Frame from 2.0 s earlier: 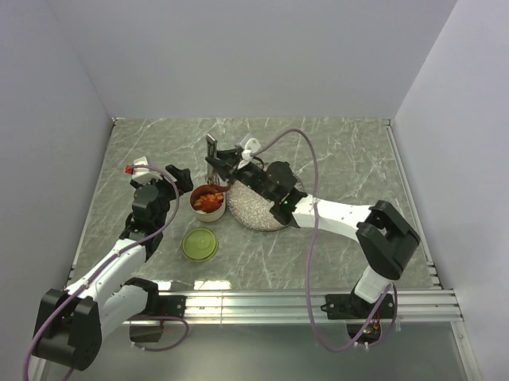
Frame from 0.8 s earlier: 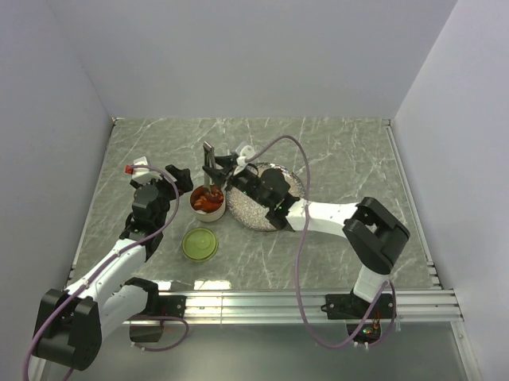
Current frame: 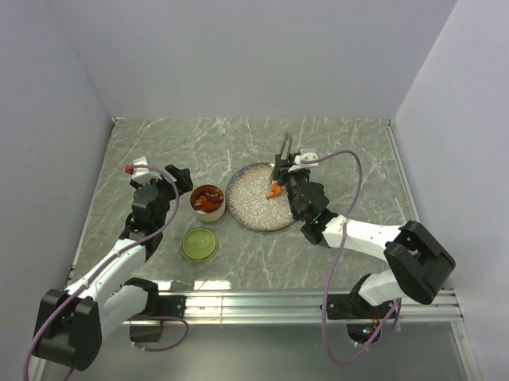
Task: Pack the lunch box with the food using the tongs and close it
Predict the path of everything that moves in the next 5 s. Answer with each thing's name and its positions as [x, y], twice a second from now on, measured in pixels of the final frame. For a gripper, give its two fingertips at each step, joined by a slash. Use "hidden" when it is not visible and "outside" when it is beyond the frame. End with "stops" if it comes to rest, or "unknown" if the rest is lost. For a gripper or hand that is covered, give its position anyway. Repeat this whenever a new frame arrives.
metal tongs: [282, 161] [283, 162] [280, 162] [271, 157] [262, 152] [233, 151] [212, 157] [205, 163] [204, 164] [235, 162] [305, 170]
orange chicken drumstick: [276, 190] [276, 190] [274, 190] [265, 186] [256, 182] [228, 182] [209, 189] [205, 195] [197, 199] stops
robot's right gripper: [277, 154]/[288, 153] [281, 158]/[295, 158] [278, 155]/[291, 155] [277, 153]/[286, 153] [266, 144]/[275, 143] [225, 144]/[233, 140] [205, 153]/[213, 149] [200, 159]/[207, 155] [195, 160]/[206, 153] [220, 158]/[231, 152] [301, 161]/[314, 159]

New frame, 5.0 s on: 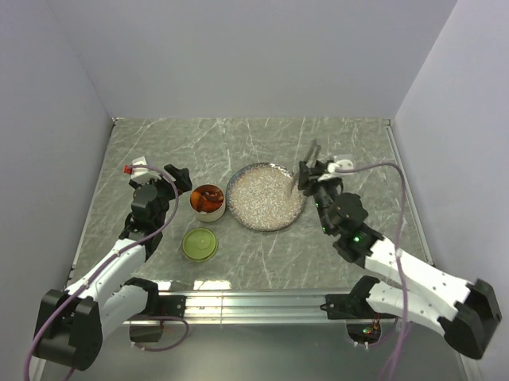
metal tongs: [304, 168] [333, 198] [325, 210] [322, 205] stops
robot's right gripper: [301, 161]/[314, 159] [331, 187]/[344, 188] [321, 187]/[332, 188] [316, 185]/[328, 186] [310, 187]/[332, 189] [307, 173]/[329, 175] [239, 216]/[250, 210] [208, 234]/[216, 228] [209, 239]/[217, 234] [206, 234]/[212, 231] [211, 233]/[212, 232]

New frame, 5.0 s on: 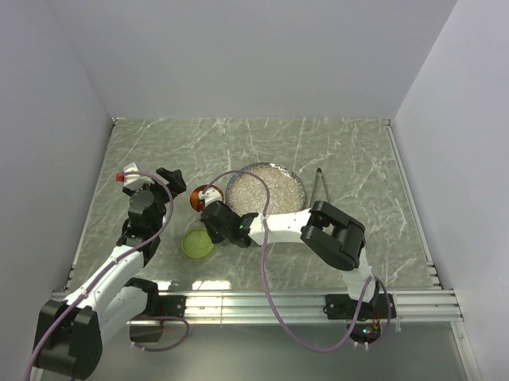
round green lid: [198, 244] [204, 245] [226, 235] [232, 198] [232, 187] [228, 185] [228, 179] [216, 175] [223, 189] [229, 167] [237, 169]
robot's left gripper: [156, 181]/[178, 170] [155, 180]/[178, 170] [157, 180]/[179, 171] [200, 180]/[214, 185] [214, 186]/[222, 196] [224, 189]/[229, 193] [229, 184]/[231, 186] [216, 178]/[220, 181] [221, 192]/[225, 195] [227, 163]/[231, 167] [233, 166]/[237, 170]
robot's right gripper: [211, 233]/[212, 232] [216, 234]/[216, 234] [241, 226]/[241, 226] [253, 182]/[253, 182] [251, 176]/[251, 176] [244, 177]/[244, 177] [244, 177]/[256, 172] [256, 157]/[273, 153] [236, 183]/[245, 182] [236, 185]/[243, 185] [243, 176]/[249, 175]

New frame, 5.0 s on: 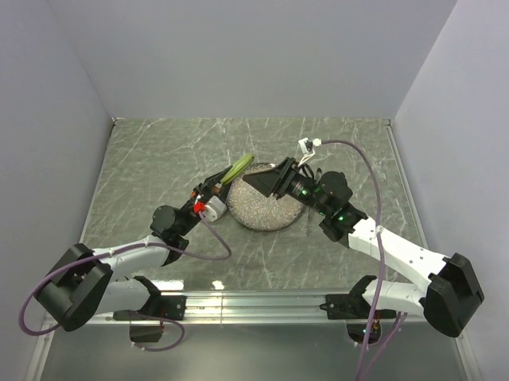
round green lid: [238, 169] [244, 171] [244, 175] [246, 177] [254, 173] [260, 162] [249, 177] [199, 190] [196, 195] [207, 189] [210, 190]
robot's left gripper: [233, 166]/[237, 170] [239, 170]/[243, 174] [244, 175]/[247, 179] [244, 179]/[247, 182] [241, 175]/[250, 186] [204, 156]/[228, 167] [168, 135]/[193, 137] [163, 165]/[185, 158] [161, 167]/[182, 160] stops
robot's right gripper: [244, 175]/[250, 175] [249, 170]/[255, 170] [248, 168]/[255, 169] [252, 173]/[256, 174] [266, 175]/[266, 175] [273, 163]/[275, 163] [261, 177]/[263, 177] [208, 184]/[210, 184] [205, 190]/[207, 190] [218, 185]/[220, 185] [219, 185]/[221, 185]

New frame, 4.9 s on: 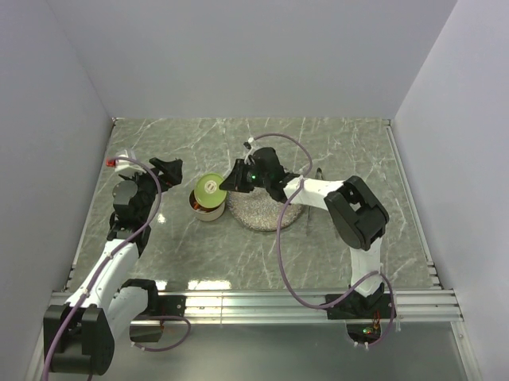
robot's left gripper: [158, 168]/[179, 160] [160, 174]/[180, 166] [173, 183]/[193, 177] [176, 187]/[196, 180] [176, 188]/[196, 181] [177, 188]/[197, 182] [178, 188]/[197, 182] [183, 193]/[197, 189] [182, 194]/[189, 192] [184, 193]/[187, 192] [187, 192]/[187, 192]
robot's right gripper: [221, 186]/[223, 187] [215, 183]/[217, 183] [218, 190]/[220, 190] [216, 191]/[219, 192] [215, 190]/[217, 190] [215, 191]/[217, 192] [214, 191]/[216, 192] stops

